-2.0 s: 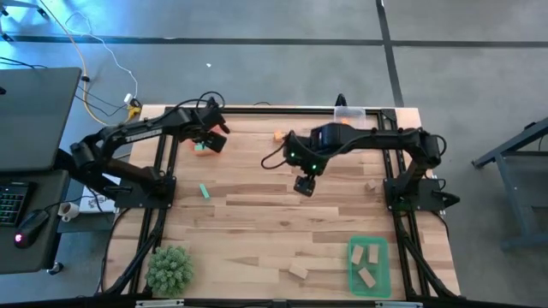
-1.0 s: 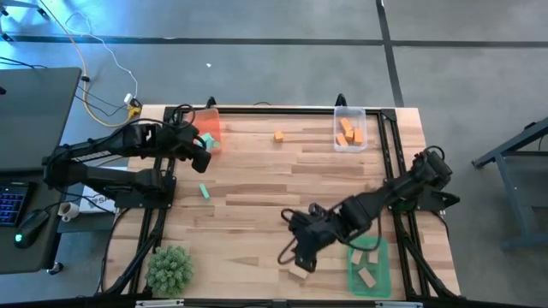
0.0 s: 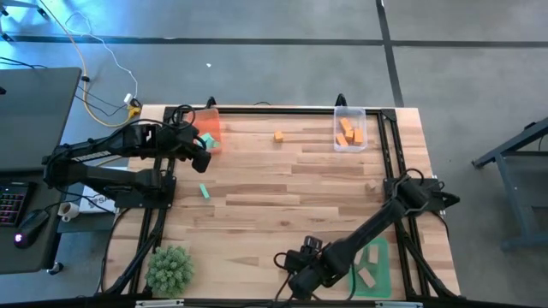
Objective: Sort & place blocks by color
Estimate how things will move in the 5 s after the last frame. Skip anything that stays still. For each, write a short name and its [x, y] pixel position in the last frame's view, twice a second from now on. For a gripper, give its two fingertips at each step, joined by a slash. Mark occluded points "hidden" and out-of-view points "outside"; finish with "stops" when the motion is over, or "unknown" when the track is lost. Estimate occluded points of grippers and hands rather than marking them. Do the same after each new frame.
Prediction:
robot's left gripper: [202, 149]/[210, 154] [202, 149]/[210, 154] [202, 149]/[210, 154] [202, 149]/[210, 154] [202, 149]/[210, 154] [202, 149]/[210, 154] [202, 149]/[210, 155] [203, 151]/[210, 156] [204, 151]/[211, 157] [204, 153]/[213, 158] [187, 161]/[197, 167]
robot's right gripper: [294, 278]/[298, 262] [293, 280]/[297, 265] [297, 274]/[300, 265] [310, 264]/[312, 258] [341, 246]/[345, 241] [359, 261]/[364, 258] [362, 268]/[368, 266] [367, 273]/[374, 271] [362, 271]/[375, 267] [340, 249]/[353, 244] [321, 203]/[332, 194]

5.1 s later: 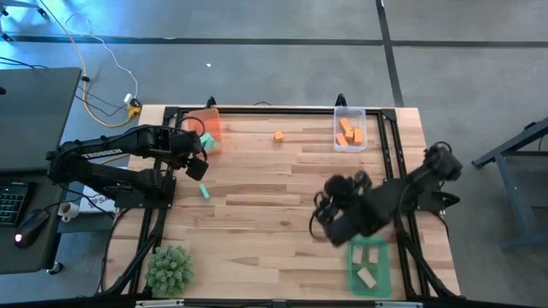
teal block: [204, 191] [204, 191] [204, 191] [204, 191] [205, 192] [205, 192] hidden hidden hidden hidden [201, 137]
robot's left gripper: [187, 163]/[197, 169] [187, 172]/[200, 171] [191, 182]/[204, 181] [196, 192]/[208, 189] [197, 194]/[209, 191] [204, 190]/[207, 190] [215, 181]/[216, 181] [212, 146]/[213, 146] [204, 132]/[205, 132] [204, 130]/[206, 130] [205, 126]/[210, 127]
robot's right gripper: [322, 193]/[333, 183] [336, 149]/[347, 139] [341, 132]/[351, 120] [343, 121]/[352, 109] [344, 119]/[353, 107] [339, 117]/[348, 105] [324, 119]/[332, 108] [314, 116]/[323, 107] [303, 125]/[312, 115] [287, 131]/[295, 123] [278, 129]/[285, 121]

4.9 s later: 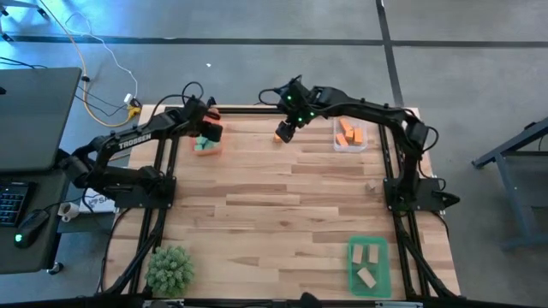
orange cube: [278, 136] [278, 136] [278, 136] [278, 136] [280, 136] hidden hidden hidden hidden hidden [345, 139]
robot's left gripper: [205, 127]/[209, 128] [207, 118]/[214, 120] [211, 102]/[218, 105] [210, 102]/[217, 105] [210, 102]/[217, 105] [209, 104]/[216, 107] stops
robot's right gripper: [279, 131]/[285, 123] [276, 128]/[282, 119] [276, 136]/[277, 124] [276, 143]/[276, 132] [278, 140]/[278, 134] [289, 140]/[290, 135] [303, 142]/[305, 137] [323, 126]/[326, 122] [345, 118]/[349, 114] [354, 133]/[360, 130] [345, 134]/[353, 132]

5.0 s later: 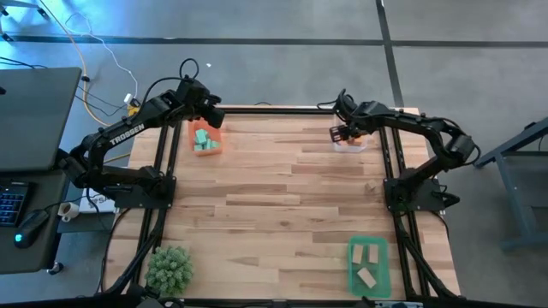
robot's left gripper: [208, 106]/[215, 110] [208, 106]/[215, 110] [208, 106]/[215, 110] [208, 106]/[215, 110] [208, 106]/[215, 110] [208, 106]/[215, 110] [208, 106]/[215, 110] [208, 106]/[215, 110] [212, 109]/[218, 112] [224, 122]/[231, 125] [229, 142]/[233, 147]
robot's right gripper: [345, 134]/[353, 132] [341, 139]/[355, 136] [351, 162]/[365, 156] [362, 178]/[375, 173] [364, 186]/[376, 181] [366, 187]/[372, 185] [351, 191]/[357, 189] [349, 222]/[354, 219] [358, 248]/[363, 245] [366, 268]/[371, 264] [360, 267]/[369, 258]

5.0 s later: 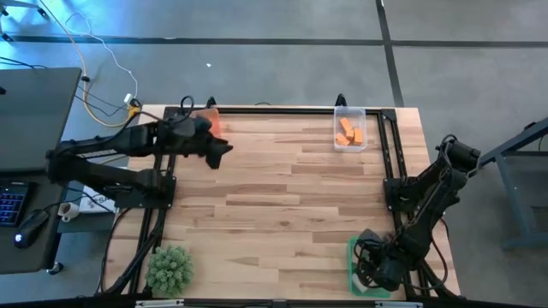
robot's left gripper: [229, 142]/[233, 147] [224, 159]/[226, 166] [206, 160]/[206, 166] [206, 176]/[203, 183] [210, 182]/[208, 190] [212, 179]/[210, 187] [212, 173]/[211, 180] [212, 173]/[211, 180] [212, 171]/[212, 179] [216, 176]/[214, 185] [217, 178]/[215, 187]
robot's right gripper: [360, 267]/[369, 258] [343, 248]/[350, 238] [325, 207]/[333, 200] [313, 176]/[320, 171] [321, 164]/[327, 159] [370, 130]/[376, 123] [367, 146]/[371, 140] [359, 184]/[355, 172] [350, 193]/[347, 181] stops

